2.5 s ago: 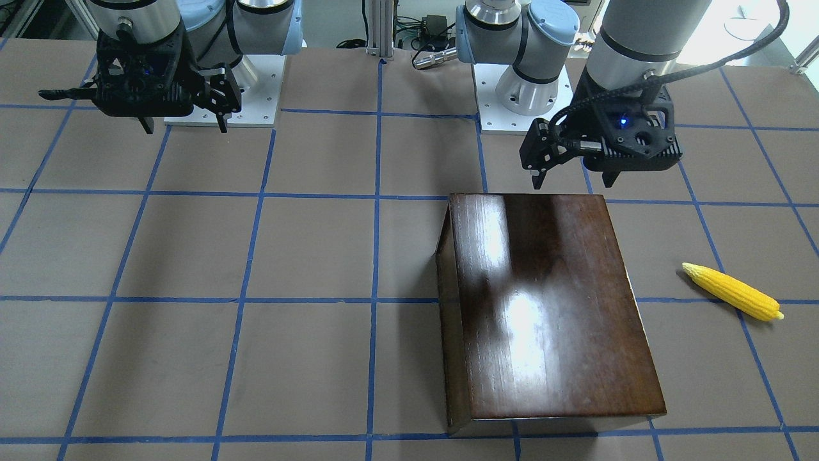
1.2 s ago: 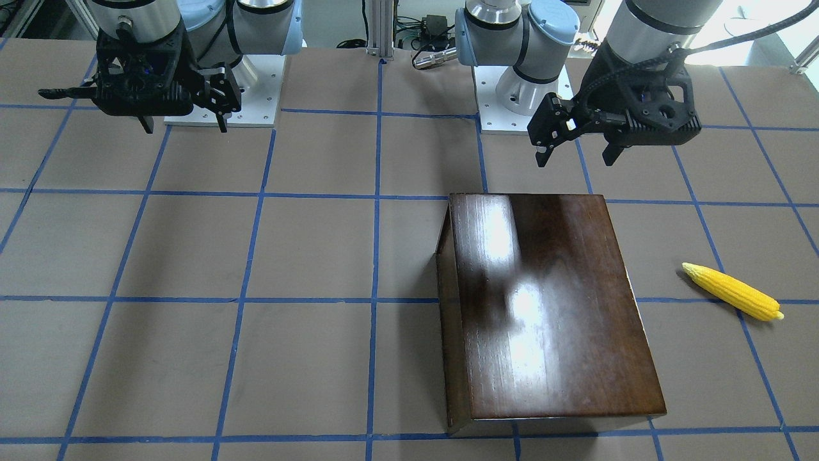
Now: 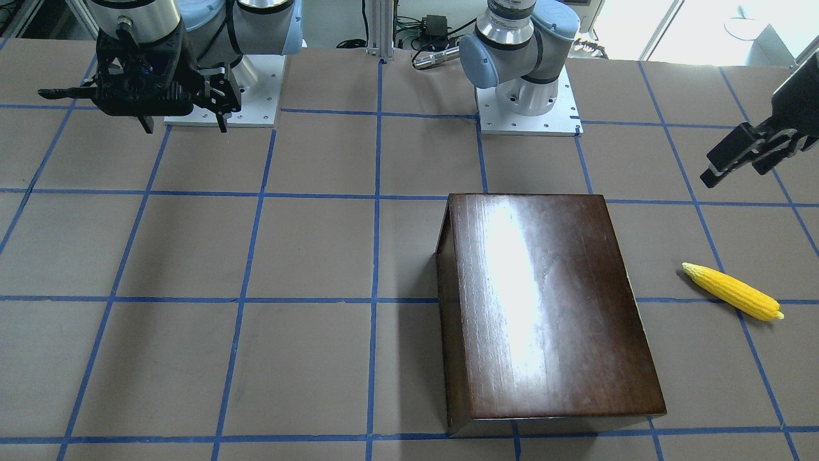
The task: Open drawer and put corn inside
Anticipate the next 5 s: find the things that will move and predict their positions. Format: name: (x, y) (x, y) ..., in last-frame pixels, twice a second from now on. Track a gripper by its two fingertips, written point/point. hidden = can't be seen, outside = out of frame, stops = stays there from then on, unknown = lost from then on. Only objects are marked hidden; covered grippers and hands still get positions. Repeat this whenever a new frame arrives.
wooden drawer with light interior and metal handle: hidden hidden hidden hidden hidden hidden hidden hidden (556, 307) (561, 307) (575, 307)
robot's left gripper: (753, 172)/(704, 184) (740, 205)/(698, 211) (722, 253)/(680, 242) (701, 285)/(664, 273) (671, 296)/(640, 284) (655, 298)/(625, 286) (650, 303)/(621, 292) (646, 304)/(617, 294) (642, 306)/(613, 296) (647, 306)/(618, 296) (663, 303)/(635, 295)

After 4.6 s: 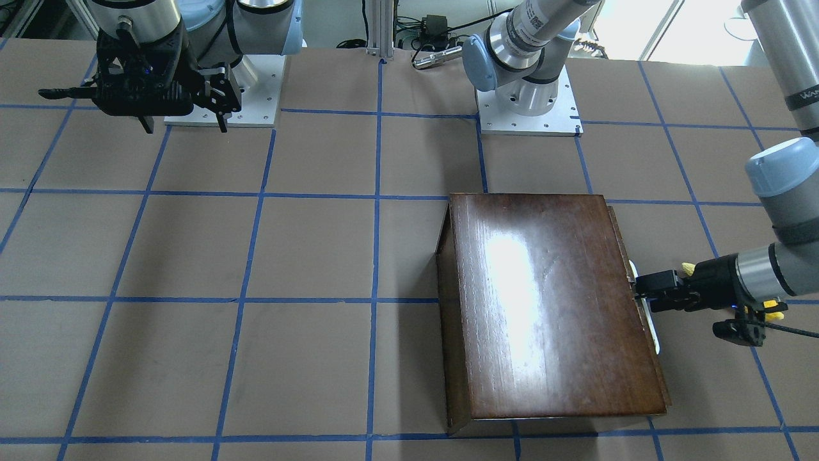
wooden drawer with light interior and metal handle: (562, 307) (577, 307) (592, 307) (607, 307) (616, 307) (621, 307) stops
robot's left gripper: (648, 306)/(620, 296) (664, 303)/(637, 294) (677, 300)/(650, 293) (690, 297)/(664, 292) (697, 296)/(670, 291) (706, 293)/(680, 289) (716, 289)/(688, 285) (746, 270)/(712, 265) (792, 251)/(748, 251) (816, 257)/(773, 263) (799, 282)/(758, 285)

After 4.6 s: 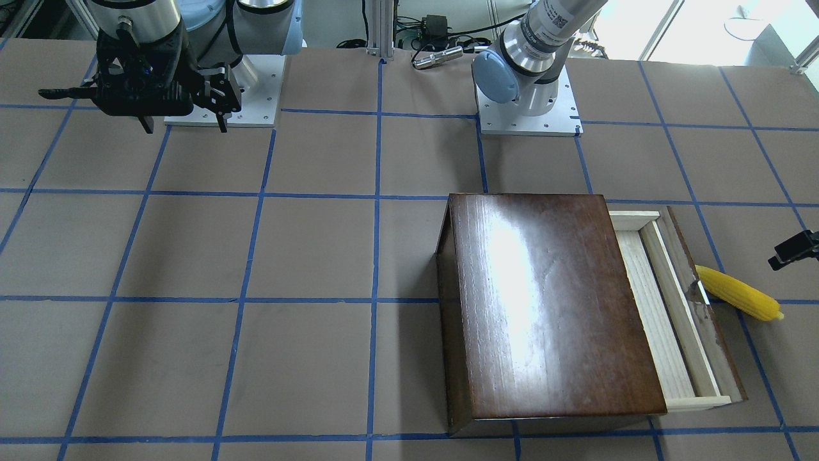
yellow corn cob: (735, 292) (736, 292) (737, 292) (738, 291) (739, 289) (740, 288) (752, 285) (754, 284) (756, 283) (767, 270) (778, 252)
robot's left gripper: (815, 260)/(773, 266) (796, 284)/(756, 287) (776, 290)/(738, 293) (767, 297)/(729, 299) (762, 301)/(725, 304) (759, 302)/(725, 305) (747, 304)/(732, 306) (741, 305)/(739, 305) (742, 305)/(740, 305) (756, 298)/(754, 299) (761, 280)/(758, 280)

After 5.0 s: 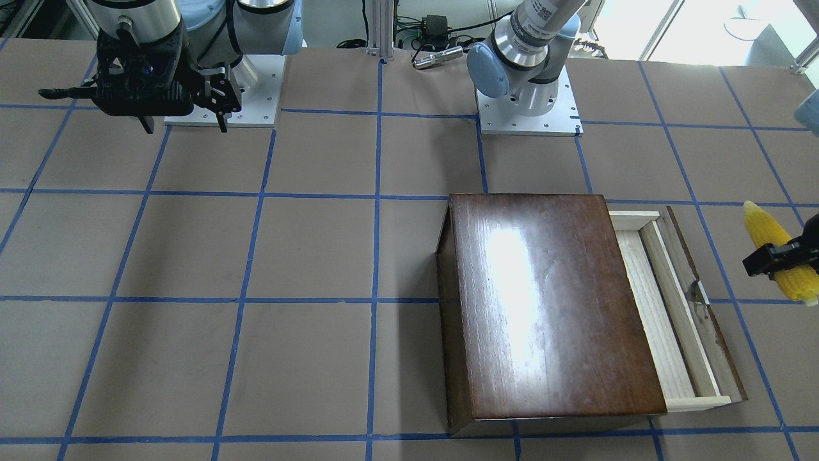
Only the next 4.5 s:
yellow corn cob: (781, 252) (746, 254) (711, 255) (692, 257) (677, 273) (657, 297) stops
robot's left gripper: (762, 281)/(759, 281) (726, 275)/(723, 274) (682, 283)/(679, 283) (673, 286)/(670, 286) (689, 287)/(656, 284) (708, 283)/(654, 277) (697, 250)/(638, 248) (627, 218)/(566, 218) (584, 190)/(522, 187) (582, 171)/(520, 168)

